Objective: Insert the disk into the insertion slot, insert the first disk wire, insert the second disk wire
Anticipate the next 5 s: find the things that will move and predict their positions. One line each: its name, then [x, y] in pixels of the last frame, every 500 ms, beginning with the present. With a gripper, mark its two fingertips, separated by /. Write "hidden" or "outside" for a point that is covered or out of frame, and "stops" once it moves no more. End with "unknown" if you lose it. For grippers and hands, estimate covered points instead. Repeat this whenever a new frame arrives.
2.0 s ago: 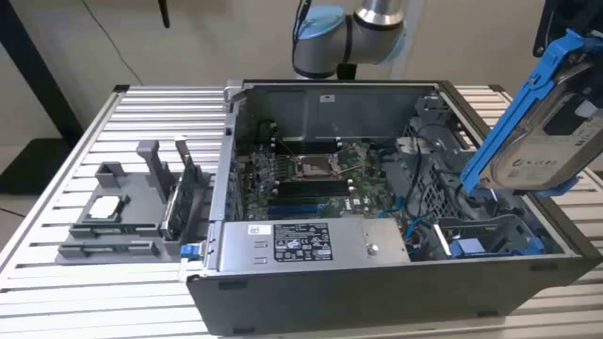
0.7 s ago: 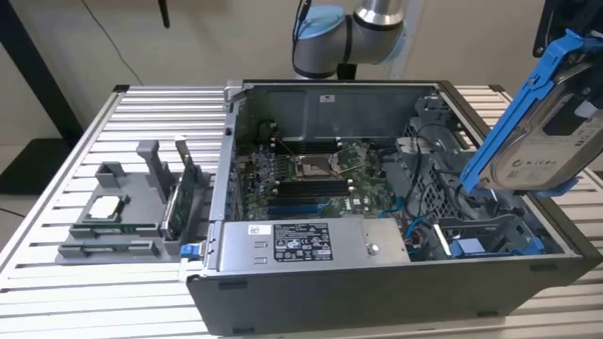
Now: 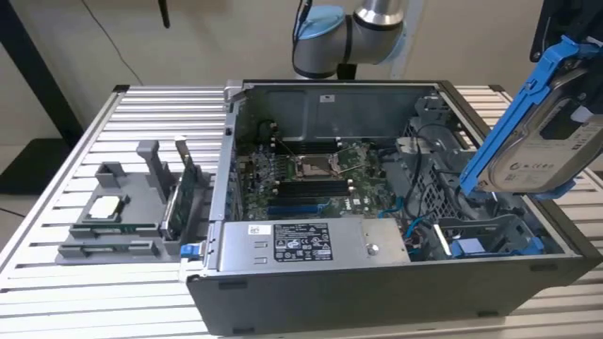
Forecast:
hard disk in blue caddy: [558, 125] [557, 128] [555, 130] [554, 132] [553, 134] [552, 135] [551, 136] [550, 137] [549, 139] [548, 141] [546, 144]
gripper: [534, 120]/[550, 136] [532, 124]/[548, 139] [531, 124]/[547, 140] [531, 125]/[547, 141] [529, 127]/[545, 143] [527, 130]/[543, 146] [527, 131]/[542, 146] [526, 132]/[541, 147] [525, 134]/[540, 149] [523, 136]/[538, 151] [522, 138]/[536, 154]

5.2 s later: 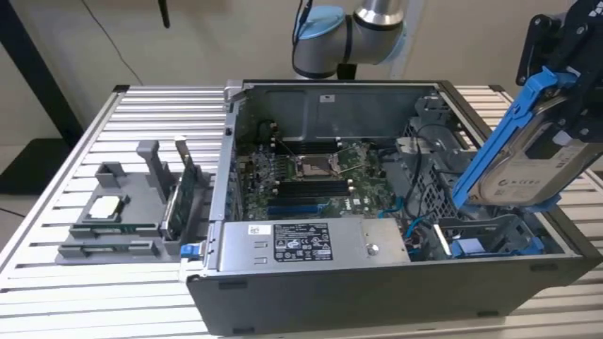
hard disk in blue caddy: [545, 145] [540, 151] [537, 156] [533, 161] [531, 165] [529, 169] [526, 172] [523, 176] [521, 180] [518, 183] [517, 185]
gripper: [521, 139]/[536, 155] [517, 145]/[531, 161] [513, 151]/[527, 166] [510, 156]/[523, 171] [508, 160]/[521, 176] [507, 163]/[521, 179] [506, 168]/[518, 183] [504, 172]/[516, 188] [502, 176]/[515, 192] [501, 179]/[513, 194] [498, 179]/[509, 195]

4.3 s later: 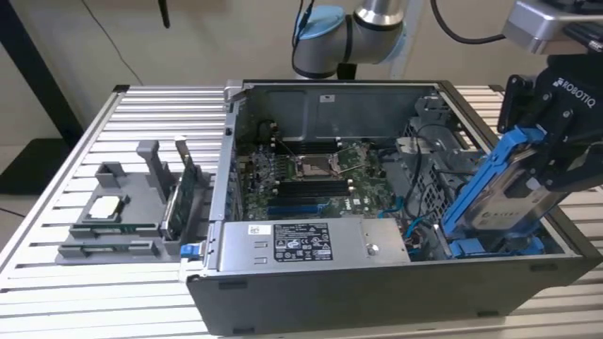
hard disk in blue caddy: [519, 182] [517, 184] [516, 186] [513, 189] [511, 192] [501, 208] [481, 239] [480, 242] stops
gripper: [502, 178]/[514, 194] [499, 179]/[511, 195] [498, 181]/[509, 196] [495, 185]/[506, 201] [492, 190]/[502, 206] [489, 194]/[500, 209] [489, 192]/[501, 209] [493, 182]/[508, 203] [498, 174]/[514, 195] [502, 168]/[518, 189] [501, 168]/[517, 188]

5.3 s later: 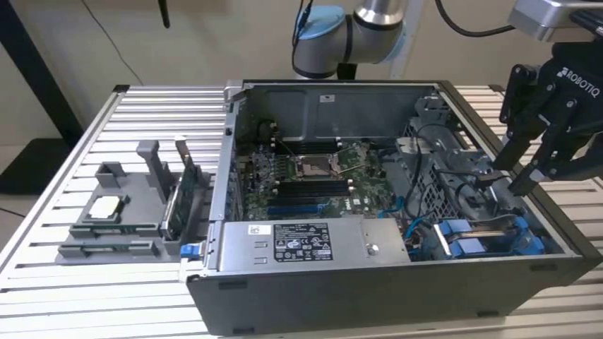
gripper: [501, 167]/[517, 188] [499, 164]/[515, 185] [497, 161]/[512, 181] [496, 161]/[511, 181] [496, 160]/[511, 180] [495, 159]/[510, 179] [493, 160]/[508, 179] [491, 163]/[506, 183] stops

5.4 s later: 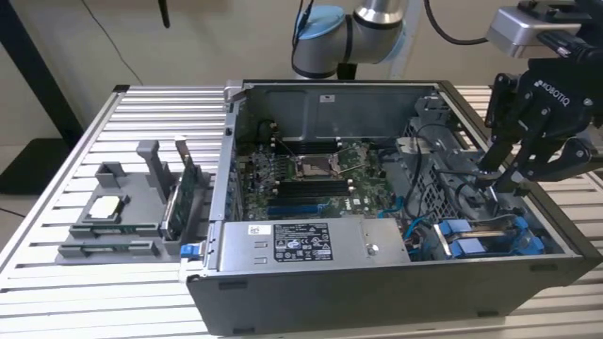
gripper: [487, 169]/[501, 188] [485, 172]/[499, 191] [482, 174]/[495, 194] [480, 172]/[493, 192] [480, 173]/[493, 192] [479, 173]/[490, 191] [478, 173]/[486, 187] stops

